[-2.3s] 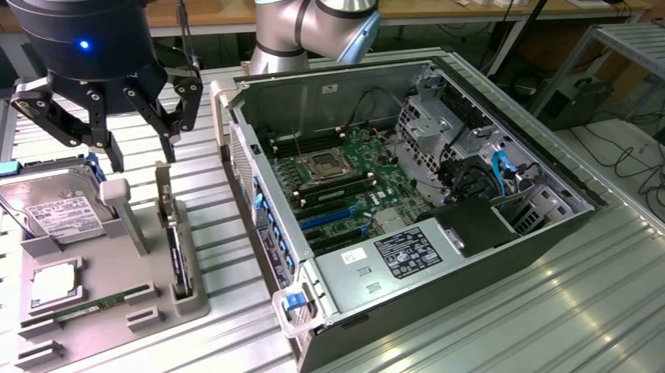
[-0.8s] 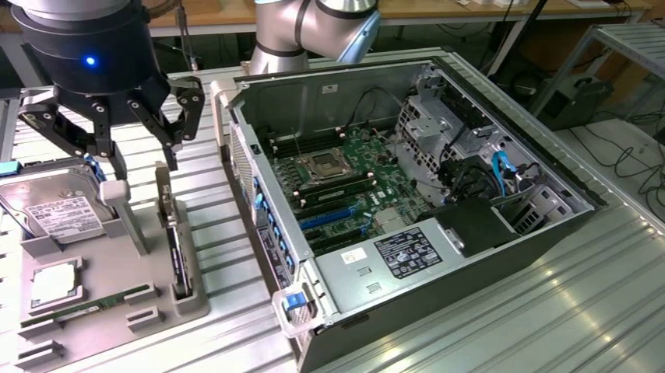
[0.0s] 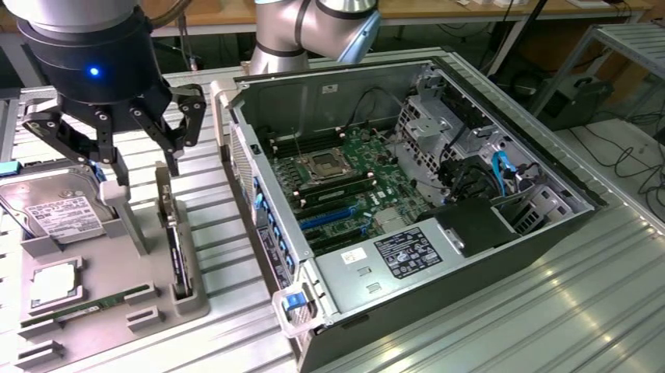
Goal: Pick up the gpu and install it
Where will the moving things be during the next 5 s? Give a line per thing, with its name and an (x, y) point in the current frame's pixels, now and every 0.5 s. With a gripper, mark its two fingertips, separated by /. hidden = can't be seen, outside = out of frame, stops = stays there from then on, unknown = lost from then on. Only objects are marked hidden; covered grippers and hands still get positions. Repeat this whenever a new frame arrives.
gripper: (173, 172)/(128, 180) (174, 175)/(130, 183) (175, 178)/(131, 186) (176, 181)/(132, 189) (176, 184)/(134, 193) (178, 192)/(136, 201) (179, 194)/(137, 203) (179, 196)/(138, 205) (180, 198)/(138, 207) stops

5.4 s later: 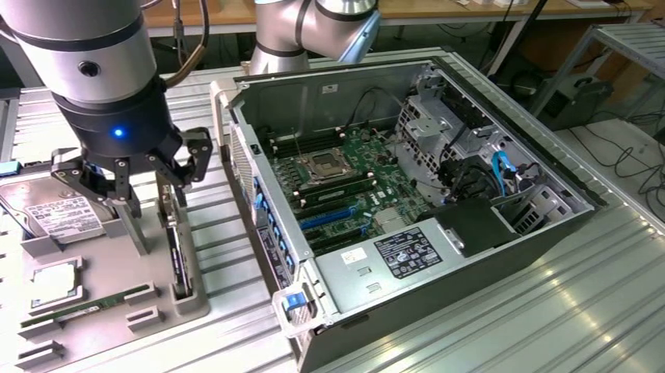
gripper: (181, 202)/(140, 212) (182, 204)/(141, 213) (182, 205)/(141, 214) (182, 206)/(142, 216) (183, 207)/(142, 217) (183, 209)/(143, 218) (183, 210)/(143, 220) (185, 217)/(146, 227) (187, 224)/(149, 235) (191, 239)/(155, 250) (192, 239)/(157, 250)

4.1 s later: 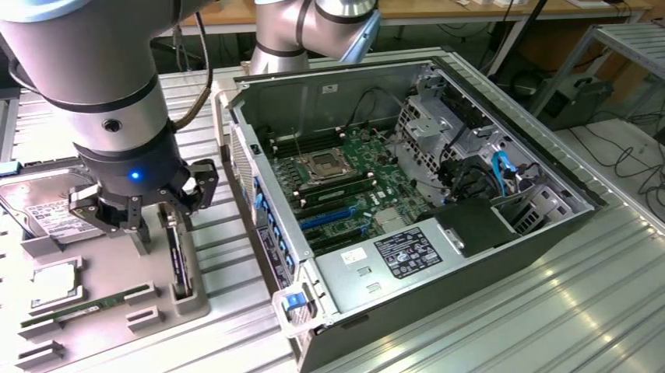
gripper: (188, 227)/(150, 238) (192, 240)/(156, 251) (192, 241)/(157, 251) (193, 246)/(158, 257) (193, 248)/(159, 258) (186, 251)/(167, 257) (183, 252)/(170, 256) (183, 252)/(170, 256) (183, 251)/(169, 255) (182, 248)/(168, 252) (181, 244)/(166, 248)

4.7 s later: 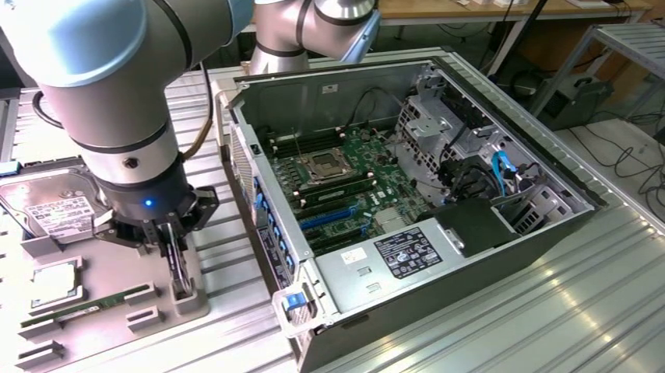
graphics card: (175, 251) (173, 249) (172, 246) (171, 244) (170, 242) (170, 241) (169, 239) (168, 238) stops
gripper: (181, 247)/(168, 251) (180, 243)/(166, 247) (179, 240)/(165, 244) (178, 238)/(164, 242) (177, 235)/(163, 239) (177, 234)/(162, 238) (176, 231)/(161, 236) (176, 230)/(160, 234) (175, 228)/(160, 232) stops

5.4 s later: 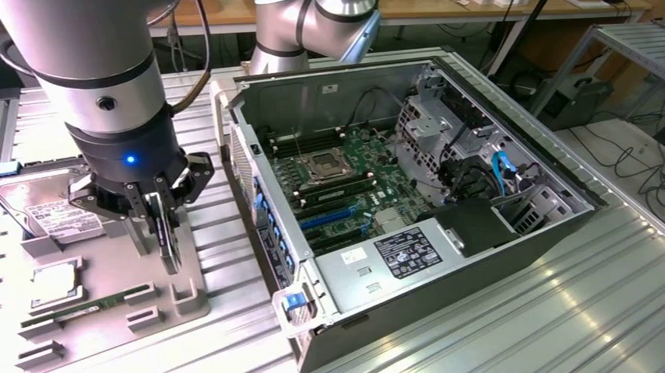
graphics card: (165, 232) (165, 231) (164, 230) (163, 228) (163, 227) (162, 225) (162, 223) (161, 222) stops
gripper: (173, 223)/(157, 227) (172, 221)/(157, 225) (172, 219)/(156, 224) (171, 218)/(156, 222) (171, 217)/(155, 221) (170, 215)/(154, 219) (170, 213)/(154, 218) (169, 212)/(153, 216) stops

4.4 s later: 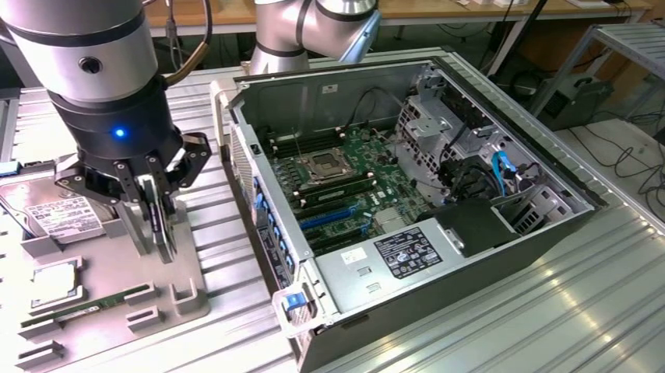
graphics card: (160, 220) (159, 218) (159, 217) (158, 216) (158, 214) (157, 213) (157, 212) (156, 211) (155, 209) stops
gripper: (168, 209)/(152, 214) (168, 208)/(151, 212) (167, 207)/(151, 211) (167, 205)/(150, 210) (166, 204)/(150, 208) (166, 203)/(149, 207) (165, 202)/(149, 206) (165, 200)/(148, 205) (165, 199)/(147, 204) stops

